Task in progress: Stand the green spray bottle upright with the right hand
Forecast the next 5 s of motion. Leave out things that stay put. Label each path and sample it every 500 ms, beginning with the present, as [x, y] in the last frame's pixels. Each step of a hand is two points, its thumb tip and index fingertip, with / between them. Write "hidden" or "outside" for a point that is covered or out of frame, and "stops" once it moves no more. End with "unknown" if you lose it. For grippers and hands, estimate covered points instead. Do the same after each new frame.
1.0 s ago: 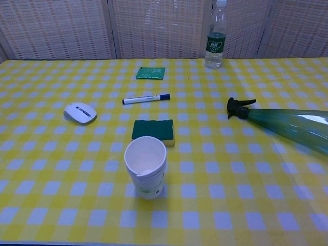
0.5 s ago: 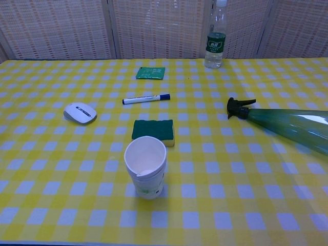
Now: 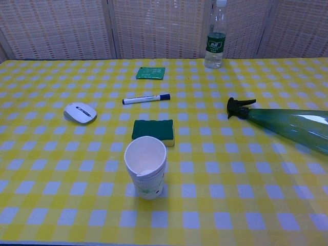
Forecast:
green spray bottle: [294, 126] [294, 126] [294, 126] [291, 127] [281, 117] [259, 89] [262, 85] [270, 93] [284, 94] [293, 96] [297, 97]
right robot hand: outside [272, 113]/[260, 87] [266, 122]/[252, 96] [263, 123]/[252, 100] [251, 100]/[248, 90] [245, 53]/[242, 41] [261, 57]/[258, 38] [277, 71]/[275, 50] [304, 73]/[305, 51] [323, 74]/[324, 54] [325, 77]/[327, 58]

